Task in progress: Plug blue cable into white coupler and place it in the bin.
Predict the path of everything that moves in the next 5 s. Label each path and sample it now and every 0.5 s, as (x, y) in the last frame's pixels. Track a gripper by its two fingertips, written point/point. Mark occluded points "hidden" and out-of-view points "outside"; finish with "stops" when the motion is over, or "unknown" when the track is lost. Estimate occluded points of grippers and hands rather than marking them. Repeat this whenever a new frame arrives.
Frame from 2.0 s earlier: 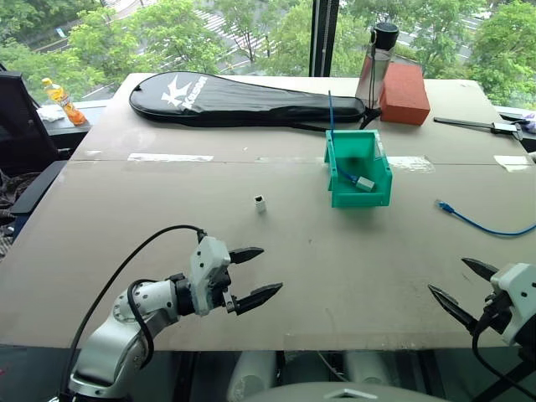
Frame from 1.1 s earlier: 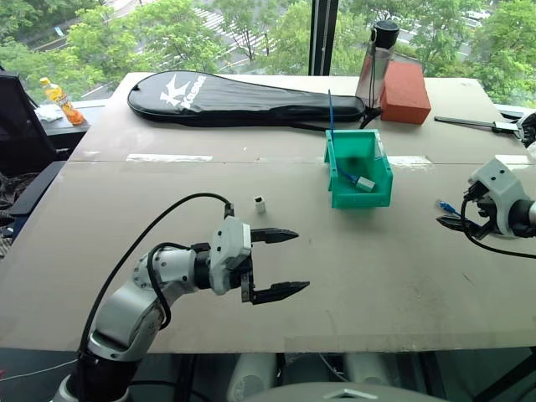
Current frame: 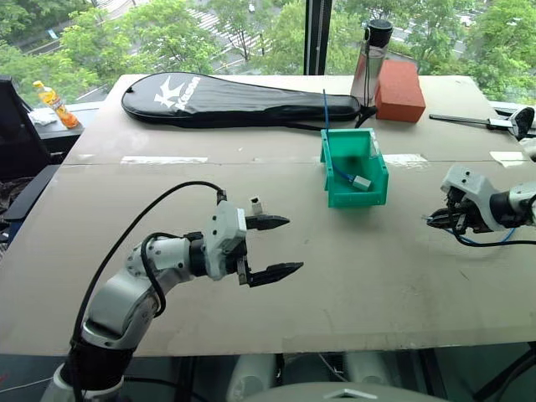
blue network cable: (477, 239) (395, 240) (394, 241) (394, 241) (394, 241) (390, 233) (407, 181) (410, 166) (414, 164) (407, 163) (406, 164)
left gripper: (291, 220)/(304, 264) (279, 243)/(289, 289) (286, 231)/(296, 271) (314, 232)/(321, 263) (343, 233)/(345, 254) (347, 232)/(347, 240) (359, 190)/(360, 198) (356, 180)/(357, 189) (353, 181)/(355, 190) (305, 176)/(319, 201) (250, 181)/(271, 205)
right gripper: (430, 216)/(426, 223) (349, 238)/(348, 245) (336, 213)/(331, 255) (384, 238)/(367, 278) (432, 264)/(404, 302) (430, 239)/(398, 269) (375, 206)/(356, 208) (359, 174)/(355, 178) (356, 175)/(352, 179) stops

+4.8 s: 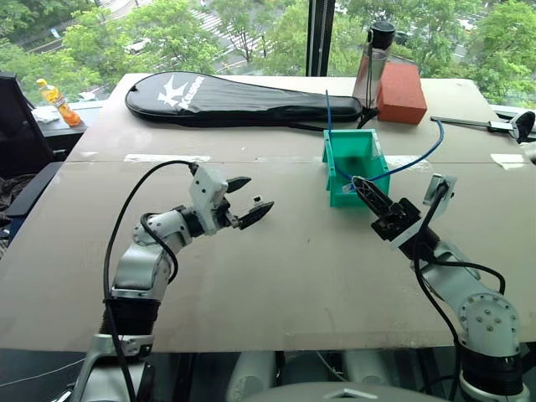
blue network cable: (406, 163) (405, 166) (418, 169) (435, 158) (379, 158) (341, 164) (325, 170) (317, 176) (310, 182) (299, 156) (296, 105)
small white coupler: (260, 203) (260, 203) (269, 203) (322, 219) (336, 230) (336, 232) (335, 232) (333, 232) (332, 233) (331, 212) (338, 174)
left gripper: (251, 178)/(275, 202) (248, 185)/(265, 210) (270, 197)/(279, 210) (327, 218)/(332, 226) (340, 229)/(345, 238) (340, 230)/(345, 240) (339, 230)/(343, 240) (338, 231)/(341, 240) (336, 231)/(340, 240) (335, 210)/(340, 219) (342, 171)/(349, 179)
right gripper: (355, 176)/(352, 180) (353, 181)/(350, 186) (365, 185)/(362, 190) (377, 192)/(374, 197) (353, 210)/(349, 215) (338, 216)/(334, 222) (331, 219)/(329, 226) (329, 221)/(327, 228) (327, 222)/(326, 230) (359, 216)/(346, 235) (413, 208)/(381, 243)

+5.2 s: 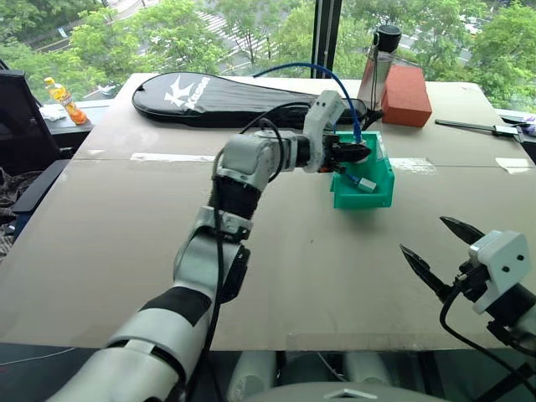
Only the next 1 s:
blue network cable: (324, 78) (331, 147) (331, 147)
small white coupler: (360, 148) (367, 187) (369, 187)
left gripper: (366, 146)/(372, 152) (365, 149)/(387, 162) (327, 137)/(349, 152)
right gripper: (440, 217)/(399, 244) (456, 203)/(411, 226) (458, 187)/(419, 216)

